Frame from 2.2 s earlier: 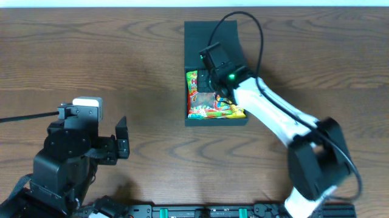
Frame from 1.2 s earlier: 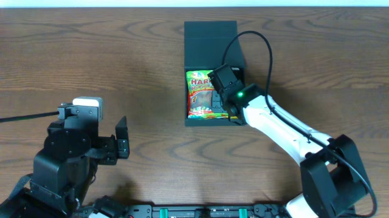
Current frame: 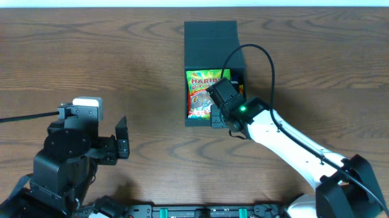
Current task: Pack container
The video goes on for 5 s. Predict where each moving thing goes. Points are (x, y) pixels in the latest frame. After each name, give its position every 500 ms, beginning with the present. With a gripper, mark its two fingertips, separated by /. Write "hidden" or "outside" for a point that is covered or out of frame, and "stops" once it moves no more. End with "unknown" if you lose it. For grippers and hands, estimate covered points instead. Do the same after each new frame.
dark green lidded box: (215, 74) (215, 74) (215, 74) (215, 74) (215, 74) (215, 74) (215, 74) (210, 71) (206, 70) stops
Haribo candy bag: (208, 94) (208, 94) (208, 94) (208, 94) (208, 94) (208, 94) (208, 94) (207, 90) (204, 88) stops
yellow-orange snack packet: (235, 101) (235, 101) (235, 101) (235, 101) (235, 101) (235, 101) (235, 101) (233, 97) (231, 93) stops
blue snack packet: (235, 80) (235, 80) (235, 80) (235, 80) (235, 80) (235, 80) (235, 80) (231, 76) (228, 73) stops
right gripper: (217, 113)/(220, 112) (218, 113)/(221, 112) (218, 114)/(221, 113) (208, 106)/(211, 105) (211, 105)/(215, 104) (252, 104)/(255, 104) (244, 118)/(247, 117) (243, 113)/(246, 113) (241, 111)/(244, 110) (240, 109)/(243, 109) (237, 106)/(245, 105)

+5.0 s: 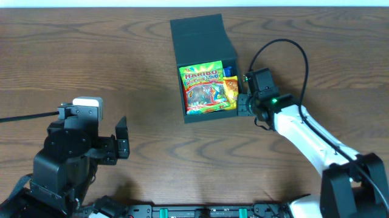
dark green lidded box: (205, 69) (211, 75) (196, 93) (198, 105) (203, 111) (205, 112) (205, 112) (205, 112) (205, 112) (204, 111) (200, 109)
Haribo candy bag: (204, 88) (205, 94) (188, 114) (189, 128) (193, 134) stops
yellow-orange snack packet: (230, 93) (229, 104) (214, 125) (214, 139) (219, 146) (224, 147) (224, 147) (224, 147) (224, 147) (223, 146) (222, 141)
blue snack packet: (227, 72) (230, 83) (216, 100) (218, 115) (223, 121) (225, 122) (225, 122) (225, 122) (225, 122) (224, 121) (220, 117)
right gripper: (237, 106)/(245, 105) (235, 116)/(240, 115) (219, 135)/(224, 134) (223, 151)/(227, 150) (227, 152)/(233, 151) (238, 133)/(245, 131) (258, 101)/(260, 100) (249, 102)/(250, 101) (240, 101)/(241, 100) (234, 95)/(234, 93) (229, 79)/(229, 75)

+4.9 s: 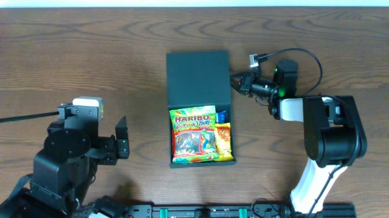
dark green lidded box: (200, 109) (198, 108) (201, 139) (201, 139) (201, 139) (201, 139) (200, 135) (193, 117) (189, 111) (189, 111) (197, 109)
right gripper: (229, 79)/(229, 76) (230, 76)/(230, 69) (225, 92)/(225, 89) (217, 125)/(218, 123) (210, 156)/(212, 154) (205, 163)/(207, 162) (199, 172)/(202, 171) (190, 153)/(192, 151) (174, 143)/(177, 141) (158, 128)/(160, 126) (157, 115)/(158, 112)

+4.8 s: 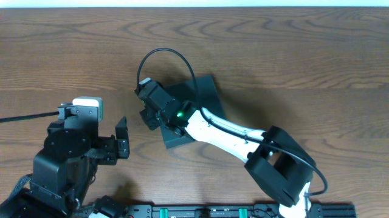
dark green lidded box: (189, 111) (205, 107) (211, 107) (211, 105) (210, 98) (208, 91) stops
right gripper: (149, 119)/(151, 116) (165, 112)/(167, 110) (185, 122)/(187, 119) (207, 136)/(210, 134) (209, 131)/(212, 130) (204, 123)/(207, 122) (203, 120)/(206, 119) (208, 119)/(214, 117) (234, 115)/(254, 110) (260, 111)/(293, 103) (276, 109)/(317, 101)

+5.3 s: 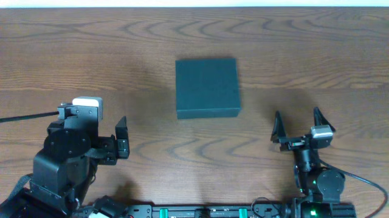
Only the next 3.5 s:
left gripper: (78, 115)/(125, 117) (78, 115)/(125, 117) (78, 115)/(125, 117) (71, 95)/(121, 99) (68, 107)/(114, 107) (84, 114)/(122, 113) (92, 119)/(128, 119) (92, 119)/(128, 119)
right gripper: (277, 111)/(316, 107) (274, 119)/(311, 116) stops

